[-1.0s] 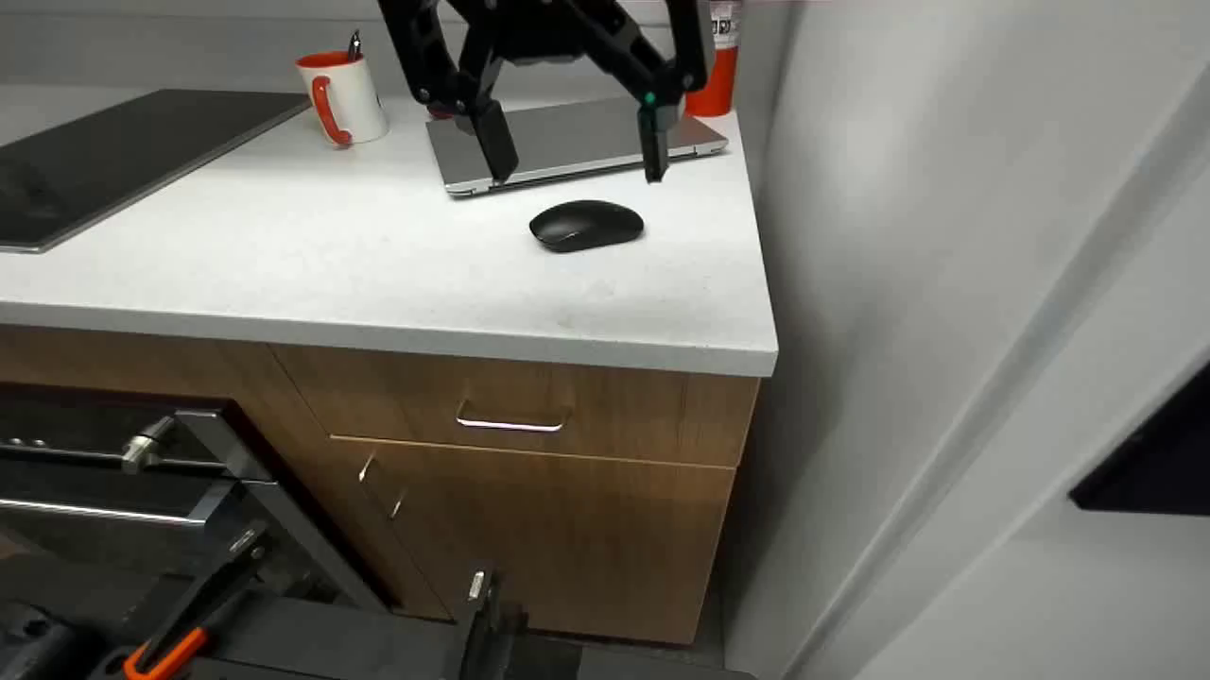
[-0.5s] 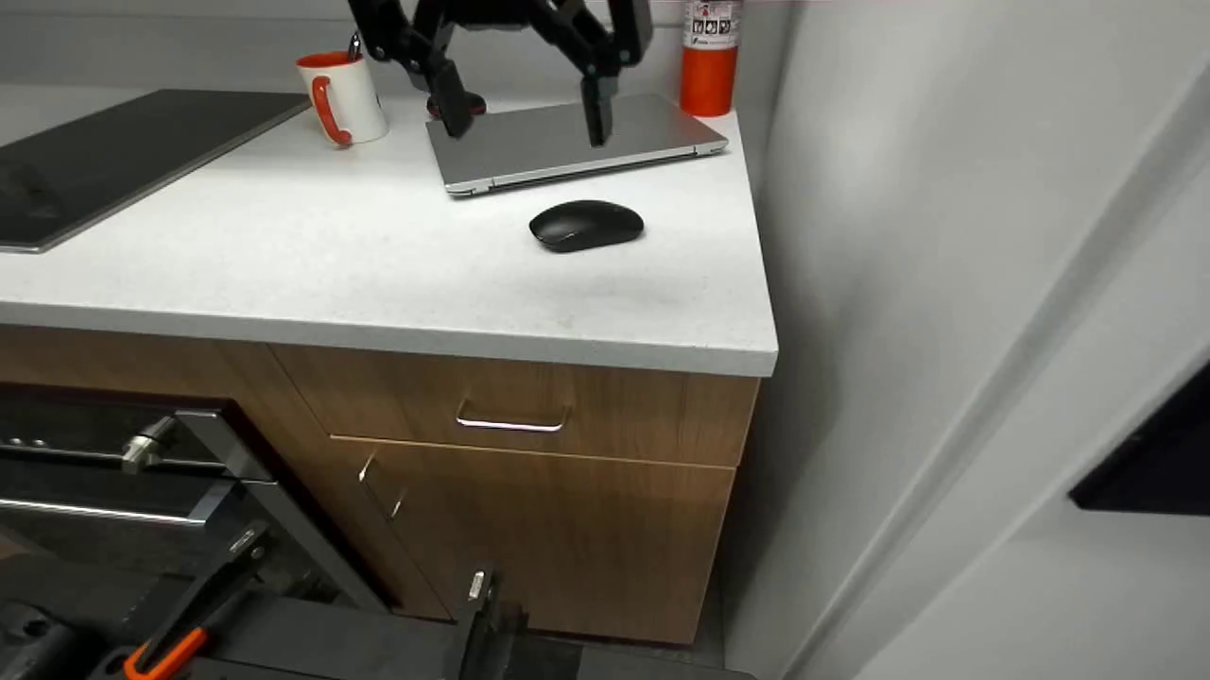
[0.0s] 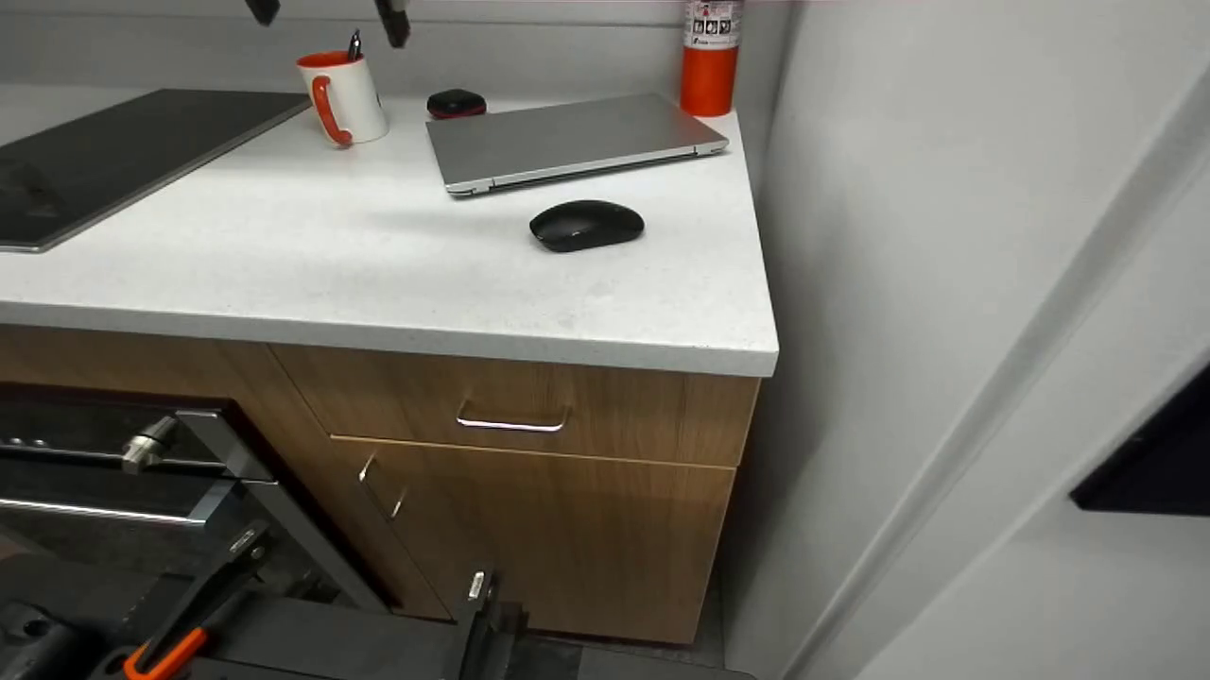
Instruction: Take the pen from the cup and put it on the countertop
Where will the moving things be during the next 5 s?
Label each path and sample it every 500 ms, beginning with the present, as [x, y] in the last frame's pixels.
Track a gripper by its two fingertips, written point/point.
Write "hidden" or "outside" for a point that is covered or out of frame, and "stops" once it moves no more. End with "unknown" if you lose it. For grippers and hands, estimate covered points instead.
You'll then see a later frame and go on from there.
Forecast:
black two-finger gripper: [267, 25]/[399, 47] [270, 24]/[391, 43] [274, 23]/[383, 39] [280, 23]/[377, 37] [300, 33]/[389, 46] [287, 24]/[378, 37] [258, 7]/[347, 20] [278, 21]/[359, 31] [299, 34]/[370, 42] [324, 42]/[371, 46] [345, 39]/[362, 40]

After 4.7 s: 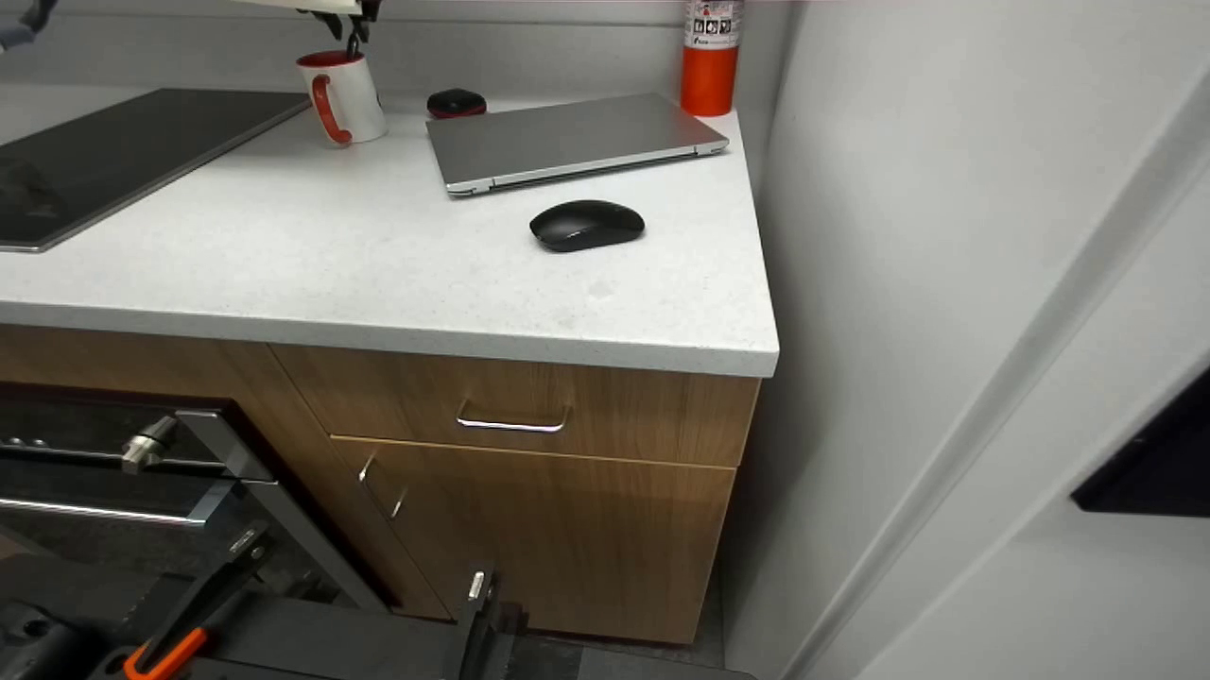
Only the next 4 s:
black pen: [348, 83] [346, 81] [326, 46] [309, 11] [325, 0] [373, 95] [354, 168] [341, 202] [342, 208]
black two-finger gripper: [338, 40]/[365, 42] [351, 38]/[360, 38] outside outside outside [399, 87]/[410, 87] [363, 122]/[374, 123] [342, 130]/[384, 135] [332, 111]/[408, 120]

